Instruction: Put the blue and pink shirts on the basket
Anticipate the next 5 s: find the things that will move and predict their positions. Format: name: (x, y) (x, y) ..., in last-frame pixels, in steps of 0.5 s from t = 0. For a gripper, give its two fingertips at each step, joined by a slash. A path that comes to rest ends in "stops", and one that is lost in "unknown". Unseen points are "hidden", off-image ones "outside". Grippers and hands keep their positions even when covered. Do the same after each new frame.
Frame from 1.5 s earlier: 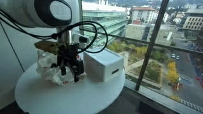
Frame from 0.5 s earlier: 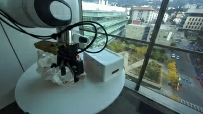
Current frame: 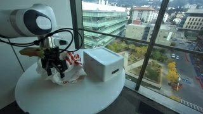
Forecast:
dark blue shirt: (59, 68) (59, 68) (59, 68) (59, 68) hidden hidden hidden (47, 63) (46, 55) (45, 47) (48, 39)
white and red plastic bag: (62, 69) (62, 69) (62, 69) (62, 69) (63, 70) (62, 71) (57, 72) (53, 72) stops
gripper: (63, 77)/(51, 76) (49, 72)/(38, 70) (48, 69)/(37, 68) (61, 68)/(51, 68) (68, 71)/(60, 72) (66, 73)/(64, 73) (57, 73)/(56, 73) (54, 62)/(53, 62) (50, 57)/(49, 56) (46, 49)/(45, 48) (52, 32)/(51, 31)

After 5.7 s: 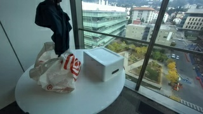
dark blue shirt: (56, 25) (72, 63) (80, 80) (80, 80) (80, 80) (80, 81) (81, 81) (81, 81) (82, 73) (84, 63) (86, 52)
white and red plastic bag: (56, 70) (57, 74) (58, 76) (58, 76) (58, 76) (58, 76) (58, 76) (58, 76) (59, 76) (59, 76) (60, 75)
gripper: (60, 10)/(58, 9) outside (71, 28)/(68, 27) (81, 61)/(74, 58) (87, 82)/(80, 76) (84, 84)/(79, 78) (86, 86)/(82, 81) (84, 82)/(83, 81) (84, 72)/(84, 72) (88, 50)/(87, 50) (91, 35)/(91, 35)

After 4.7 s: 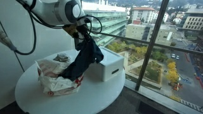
dark blue shirt: (84, 59) (88, 49) (91, 39) (91, 27) (94, 39) (99, 50) (98, 55) (97, 58) stops
white and red plastic bag: (59, 76) (61, 74) (63, 73) (61, 74) stops
gripper: (89, 43)/(89, 43) (92, 32)/(92, 32) (94, 17)/(93, 17) (89, 2)/(89, 2) (96, 18)/(95, 18) (103, 33)/(102, 33) (98, 35)/(96, 36) (79, 31)/(77, 34) (71, 37)/(68, 40) (70, 43)/(67, 45) (71, 62)/(66, 63)

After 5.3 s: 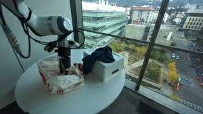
white and red plastic bag: (61, 74) (61, 74) (61, 74) (62, 74) (62, 74) (62, 74) (63, 74) (64, 74) (65, 76) stops
gripper: (67, 75)/(63, 74) (63, 73)/(59, 71) (58, 73)/(54, 70) (58, 76)/(54, 71) (64, 80)/(59, 75) (64, 81)/(59, 76) (67, 82)/(63, 77) (66, 80)/(65, 79) (67, 81)/(66, 80) (70, 73)/(70, 72) (69, 70)/(69, 69)

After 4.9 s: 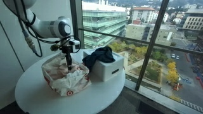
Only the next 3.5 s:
pale pink shirt: (67, 73) (66, 65) (70, 46) (79, 33) (89, 41) (94, 51) stops
gripper: (70, 70)/(70, 69) (68, 63)/(67, 63) (71, 37)/(70, 37) (82, 28)/(81, 28) (90, 37)/(89, 37) (97, 45)/(94, 44) (99, 45)/(94, 45) (91, 42)/(86, 43)

